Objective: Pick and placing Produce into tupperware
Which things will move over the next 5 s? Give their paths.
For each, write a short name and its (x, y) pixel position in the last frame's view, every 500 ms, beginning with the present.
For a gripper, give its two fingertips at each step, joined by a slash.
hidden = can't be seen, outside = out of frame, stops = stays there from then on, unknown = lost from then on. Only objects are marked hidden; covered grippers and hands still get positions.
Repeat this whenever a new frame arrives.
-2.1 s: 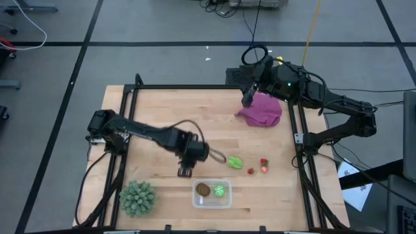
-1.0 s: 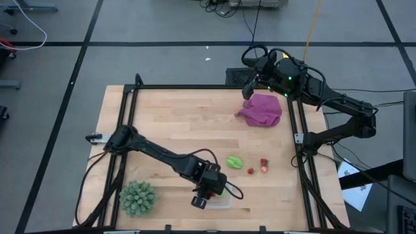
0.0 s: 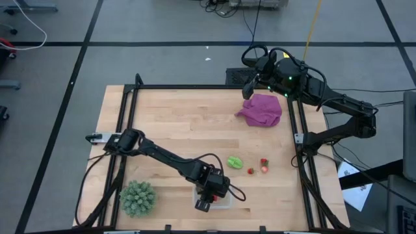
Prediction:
robot's left gripper: (216, 194)/(214, 200) (216, 192)/(214, 201) (210, 180)/(207, 188) (191, 159)/(189, 167) (188, 161)/(187, 169) (186, 163)/(185, 171) (187, 165)/(186, 170) (185, 162)/(184, 167) (196, 176)/(195, 182) (208, 193)/(206, 198) (211, 200)/(210, 205)
robot's right gripper: (234, 70)/(243, 59) (234, 70)/(243, 60) (235, 70)/(244, 59) (241, 70)/(250, 60) (241, 70)/(250, 60) (241, 70)/(250, 60) (241, 70)/(250, 60) (241, 70)/(250, 59) (243, 60)/(253, 50) stops

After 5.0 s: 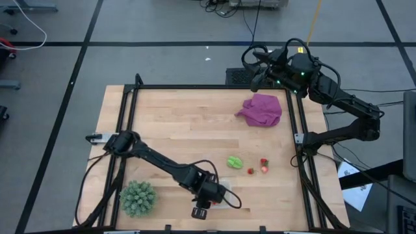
robot's left gripper: (211, 200)/(210, 205) (212, 198)/(210, 203) (213, 196)/(212, 201) (213, 195)/(212, 200) (214, 192)/(212, 201) (211, 183)/(209, 192) (216, 158)/(213, 167) (228, 153)/(224, 160) (237, 153)/(230, 163) (238, 153)/(231, 165) (239, 157)/(232, 169)

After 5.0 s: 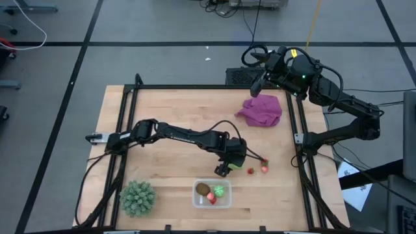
robot's left gripper: (239, 157)/(232, 169) (240, 157)/(233, 170) (239, 157)/(233, 170) (239, 156)/(233, 167) (239, 156)/(235, 164) (237, 156)/(233, 164) (228, 168)/(223, 177) (224, 176)/(219, 185) (222, 181)/(218, 191) (221, 184)/(218, 195) (220, 184)/(217, 194)

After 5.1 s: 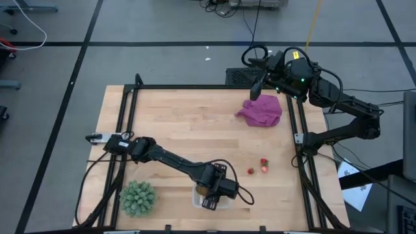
robot's left gripper: (220, 184)/(217, 194) (221, 181)/(217, 194) (220, 179)/(217, 192) (225, 169)/(221, 181) (242, 161)/(239, 173) (247, 163)/(243, 175) (236, 143)/(233, 155) (205, 109)/(206, 122) (189, 104)/(190, 118) (171, 107)/(174, 120) (170, 107)/(173, 120)
robot's right gripper: (240, 70)/(248, 60) (240, 70)/(248, 60) (240, 70)/(248, 60) (240, 69)/(249, 58) (244, 62)/(253, 52) (246, 58)/(256, 49) (246, 59)/(256, 49) (246, 74)/(254, 63) (239, 109)/(243, 97) (243, 150)/(246, 138) (252, 163)/(255, 152)

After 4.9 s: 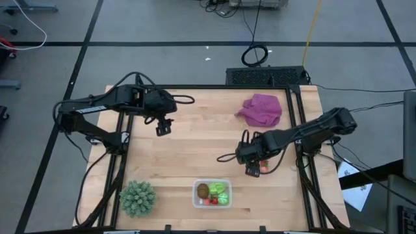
small red strawberry: hidden hidden hidden hidden (251, 171) (251, 171) hidden hidden hidden hidden (225, 184)
robot's right gripper: (249, 163)/(252, 151) (251, 169)/(253, 159) (249, 173)/(250, 163) (250, 175)/(251, 164) (250, 176)/(252, 166) (249, 176)/(251, 166) (249, 174)/(251, 168) (250, 173)/(251, 169) (245, 174)/(246, 170) (231, 177)/(231, 172) (224, 185)/(224, 180)

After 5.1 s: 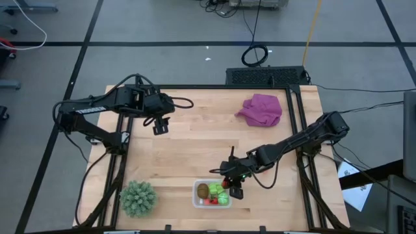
small red strawberry: (225, 184) (224, 193) (224, 193) (224, 193) (222, 191) hidden hidden hidden hidden hidden hidden
robot's right gripper: (223, 187)/(223, 182) (222, 197)/(222, 192) (222, 197)/(222, 192) (222, 197)/(222, 192) (220, 191)/(220, 186) (222, 194)/(222, 189) (222, 194)/(222, 189) (222, 196)/(221, 188) (229, 179)/(228, 171) (252, 166)/(252, 158) (267, 162)/(269, 154)

